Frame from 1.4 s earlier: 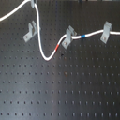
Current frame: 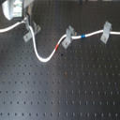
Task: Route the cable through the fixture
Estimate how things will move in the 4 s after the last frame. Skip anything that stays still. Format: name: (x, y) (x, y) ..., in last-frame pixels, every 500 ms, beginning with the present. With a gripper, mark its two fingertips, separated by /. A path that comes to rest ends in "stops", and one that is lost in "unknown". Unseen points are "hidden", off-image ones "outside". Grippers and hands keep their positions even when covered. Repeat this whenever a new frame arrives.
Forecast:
white cable with colored tape: (54, 42) (55, 41) (54, 39) (54, 39) (54, 38) (54, 38) (55, 37) (55, 37) (56, 37)
robot gripper: (28, 30)/(31, 27) (26, 27)/(28, 24) (29, 24)/(31, 22) (29, 23)/(31, 20) (27, 21)/(30, 19) (28, 22)/(30, 19) (28, 23)/(31, 20) (23, 21)/(26, 19) (24, 25)/(26, 22)

